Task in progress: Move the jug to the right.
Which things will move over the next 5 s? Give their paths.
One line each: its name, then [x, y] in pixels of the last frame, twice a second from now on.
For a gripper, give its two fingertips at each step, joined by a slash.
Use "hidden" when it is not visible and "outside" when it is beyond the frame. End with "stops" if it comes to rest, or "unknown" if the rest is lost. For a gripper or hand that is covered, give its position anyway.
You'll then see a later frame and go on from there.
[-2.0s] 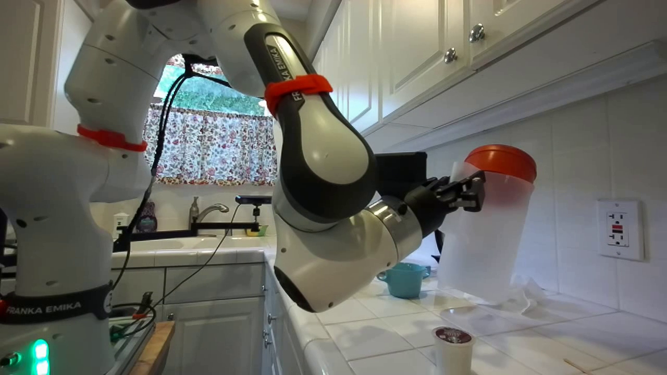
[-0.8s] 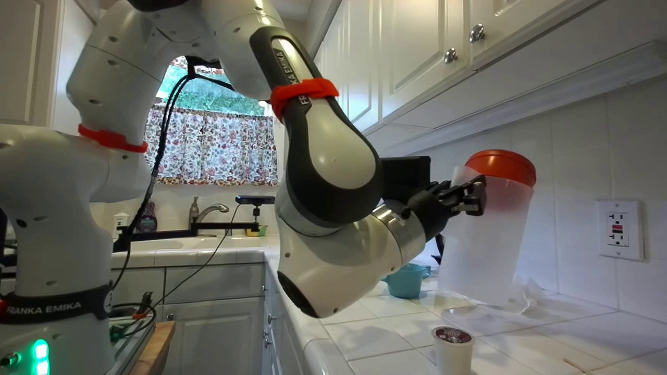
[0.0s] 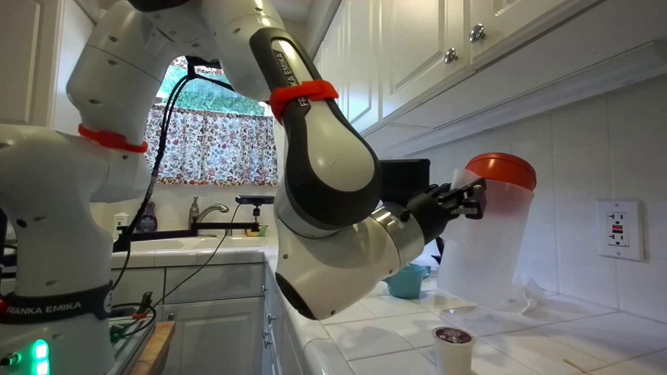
translucent jug with red lid: [486, 230] [486, 230] [483, 229] [473, 222] [462, 215] [466, 220] [466, 221] [448, 228] [434, 232] [421, 236] [424, 250]
gripper: [462, 185]/[478, 186] [461, 186]/[478, 187] [461, 186]/[478, 187] [444, 173]/[460, 173] [435, 183]/[450, 182] [438, 186]/[454, 184] [436, 186]/[452, 185] [420, 189]/[434, 188] [402, 194]/[415, 194] [390, 197]/[403, 198] [389, 204]/[403, 205]

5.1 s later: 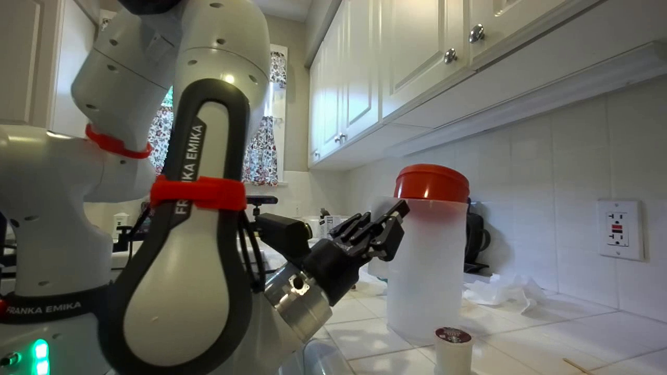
gripper: [389, 207]/[402, 208] [388, 211]/[401, 212] [379, 212]/[407, 215] [376, 197]/[413, 195] [370, 175]/[404, 163] [367, 146]/[396, 118] [372, 141]/[400, 109] [378, 156]/[412, 137] [364, 176]/[401, 164] [358, 173]/[395, 161] [343, 181]/[380, 172]

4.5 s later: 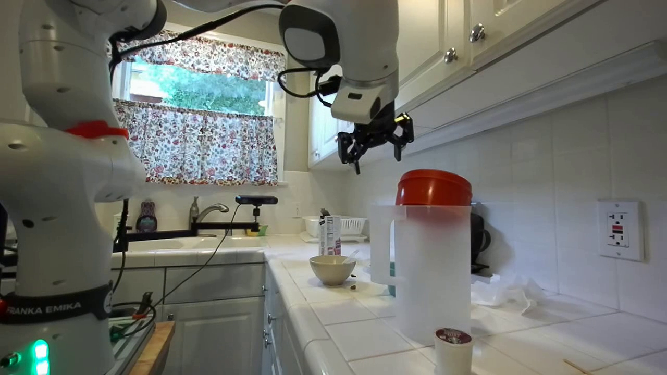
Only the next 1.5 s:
gripper: [358, 173]/[395, 161] [346, 179]/[383, 170] [323, 180]/[358, 179] [327, 183]/[356, 188]

